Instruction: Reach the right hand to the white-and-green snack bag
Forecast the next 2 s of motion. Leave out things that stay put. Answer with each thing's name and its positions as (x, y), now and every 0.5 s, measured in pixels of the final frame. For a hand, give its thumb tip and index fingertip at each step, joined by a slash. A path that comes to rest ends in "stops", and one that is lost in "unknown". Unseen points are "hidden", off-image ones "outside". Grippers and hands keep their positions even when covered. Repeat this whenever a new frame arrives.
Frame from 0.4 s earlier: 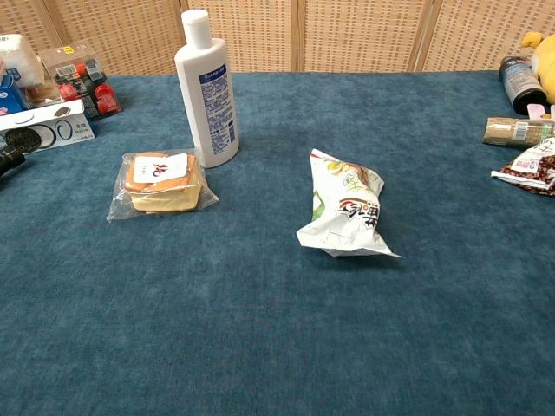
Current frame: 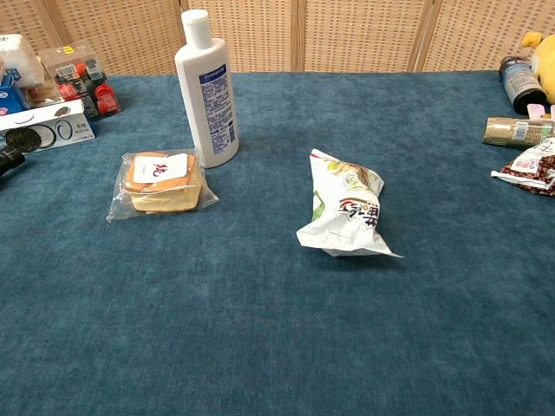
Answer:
right robot hand: outside (518, 201)/(473, 62) (395, 237)/(349, 137) (369, 231)/(332, 138) (351, 219)/(335, 161)

